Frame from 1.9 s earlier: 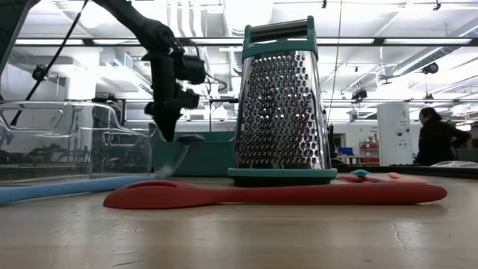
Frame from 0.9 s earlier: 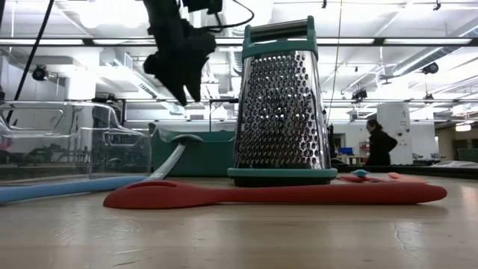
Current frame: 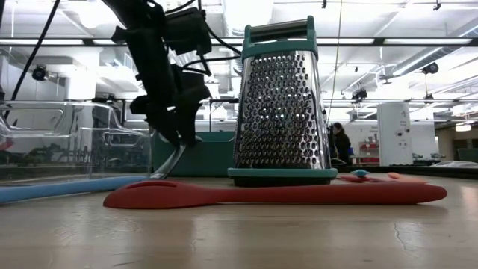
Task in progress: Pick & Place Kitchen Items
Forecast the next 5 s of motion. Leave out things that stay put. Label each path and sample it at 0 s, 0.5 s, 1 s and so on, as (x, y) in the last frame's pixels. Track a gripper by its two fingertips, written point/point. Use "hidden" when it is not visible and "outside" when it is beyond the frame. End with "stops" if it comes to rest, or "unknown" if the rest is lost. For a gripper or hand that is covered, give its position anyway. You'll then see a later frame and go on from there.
black ladle: (173, 157) (169, 157) (169, 149) (170, 140) (172, 130) (199, 86) (209, 92) (211, 109) hidden hidden hidden
blue silicone spoon: (52, 190) (52, 190) (48, 188) (44, 186) (39, 185) stops
clear plastic bin: (67, 143) (65, 143) (62, 143) (60, 144) (58, 144) stops
robot's left gripper: (178, 144)/(192, 144) (171, 142)/(185, 143) (167, 148)/(182, 150) (176, 156)/(185, 157) (208, 122)/(209, 122) (227, 75)/(228, 74) (231, 76)/(231, 76) (219, 111)/(220, 112) (214, 112)/(217, 115) (205, 94)/(205, 93) (207, 74)/(201, 65)

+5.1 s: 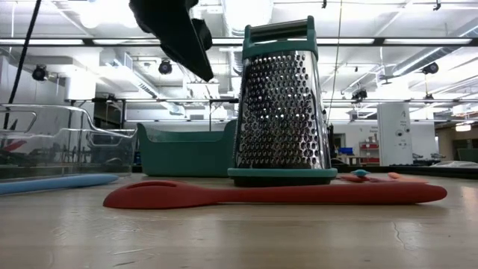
red silicone spoon: (273, 194) (273, 194) (273, 194) (274, 194) (263, 164) (198, 25) (176, 0) (214, 25) (208, 92) (203, 133) (202, 145)
robot's left gripper: (208, 74)/(200, 63) (218, 133)/(211, 121) (240, 194)/(240, 200) (237, 206)/(236, 209) (237, 155)/(235, 154) (210, 16)/(206, 10) outside (207, 25)/(209, 25) (201, 100)/(203, 101) (200, 129)/(202, 131) (194, 105)/(198, 104)

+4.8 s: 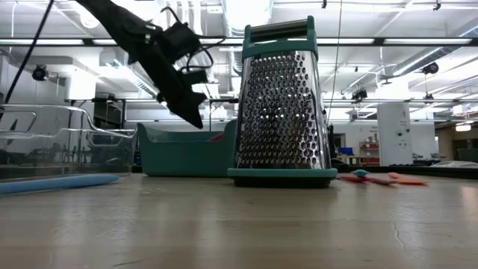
robot's left gripper: (197, 122)/(201, 123) (194, 72)/(199, 67) (123, 60)/(118, 41) outside outside outside (11, 178)/(11, 179) (26, 166)/(29, 166) (38, 190)/(46, 190) (37, 152)/(40, 153) (20, 194)/(27, 196)

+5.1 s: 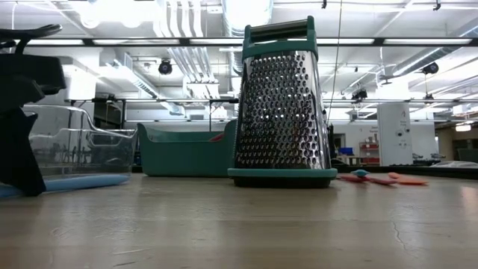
blue silicone spoon: (45, 187) (51, 187) (57, 187) (63, 188) (63, 188) (67, 188) (75, 155) (131, 85) (194, 94) (211, 156) (211, 179)
robot's left gripper: (21, 197)/(28, 199) (37, 195)/(39, 196) (72, 129)/(72, 129) (129, 128)/(135, 126) (127, 180)/(137, 184) (136, 187)/(142, 189) (160, 155)/(163, 154) (189, 54)/(192, 53) (228, 35)/(228, 35) (207, 87)/(208, 87) (200, 116)/(203, 115)

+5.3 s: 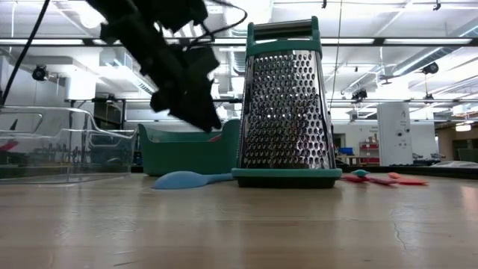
blue silicone spoon: (211, 179) (211, 179) (210, 179) (209, 179) (205, 179) (197, 178) (187, 178) (171, 180) (139, 182) (131, 183) (130, 183)
steel box grater with green trim: (286, 105) (295, 105) (302, 105) (302, 105) (304, 105) stops
robot's left gripper: (210, 129)/(219, 126) (203, 168)/(214, 169) (202, 195)/(205, 196) (215, 162)/(216, 162) (202, 202)/(206, 203) (197, 163)/(203, 165) (182, 178)/(188, 180) (133, 207)/(136, 208) (148, 128)/(150, 121) (198, 124)/(201, 118) (229, 181)/(238, 186)

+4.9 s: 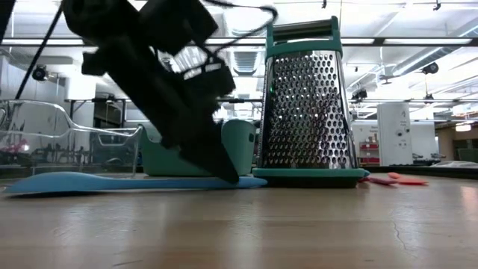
blue silicone spoon: (131, 183) (129, 184) (105, 139) (153, 55) (189, 79) (196, 129) (199, 142) stops
robot's left gripper: (229, 175)/(236, 180) (230, 191)/(235, 192) (222, 143)/(225, 139) (216, 34)/(219, 31) (230, 55)/(232, 55) (230, 100)/(233, 102) (221, 86)/(230, 84) (200, 40)/(200, 40) (148, 28)/(147, 28) (119, 27)/(119, 27) (115, 36)/(114, 35)
robot's right gripper: outside outside outside outside outside (315, 1)/(315, 1) (315, 2)/(315, 2) (315, 4)/(316, 4) (314, 3)/(315, 3) (315, 5)/(315, 5) (343, 11)/(343, 11)

